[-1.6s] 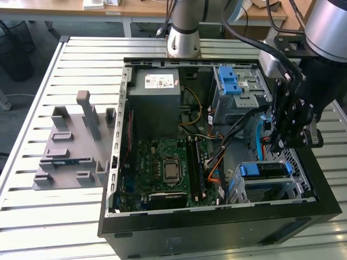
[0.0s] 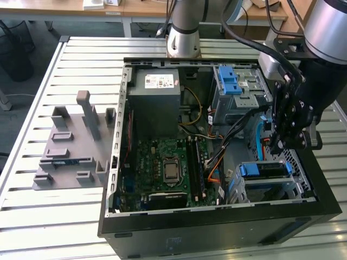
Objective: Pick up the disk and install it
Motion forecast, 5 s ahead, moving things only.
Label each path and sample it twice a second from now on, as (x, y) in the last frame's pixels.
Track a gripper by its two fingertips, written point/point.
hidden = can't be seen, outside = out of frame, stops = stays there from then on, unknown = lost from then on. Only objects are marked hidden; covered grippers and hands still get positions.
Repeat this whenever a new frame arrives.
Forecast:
gripper: (279, 159)/(280, 162) (279, 160)/(280, 163) (280, 166)/(281, 168) (280, 166)/(281, 169) (280, 167)/(281, 169) stops

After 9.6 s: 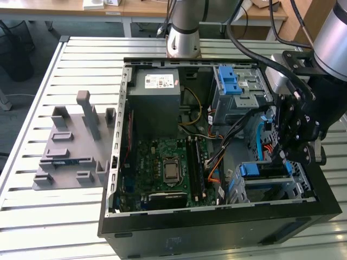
gripper: (280, 166)/(282, 172) (281, 169)/(281, 169) (281, 169)/(281, 169) (281, 169)/(281, 169) (280, 169)/(280, 169) (276, 169)/(276, 169) (275, 168)/(275, 169) (278, 165)/(278, 165) (278, 162)/(278, 162) (277, 160)/(277, 160) (275, 159)/(275, 160)

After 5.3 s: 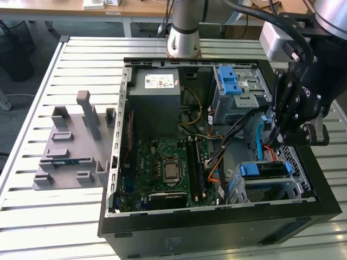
gripper: (275, 158)/(275, 158) (275, 153)/(275, 153) (274, 147)/(275, 147) (273, 143)/(273, 143) (271, 139)/(271, 140) (270, 139)/(270, 139) (269, 140)/(270, 140) (270, 140)/(270, 140) (271, 136)/(271, 136) stops

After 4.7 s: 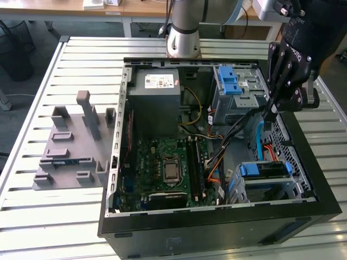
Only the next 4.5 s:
gripper: (269, 135)/(269, 135) (270, 137)/(271, 138) (268, 134)/(271, 140) (265, 132)/(267, 138) (263, 133)/(265, 139) (263, 136)/(266, 142) (265, 140)/(268, 146) (265, 142)/(267, 148) (265, 142)/(266, 145) (262, 138)/(263, 140)

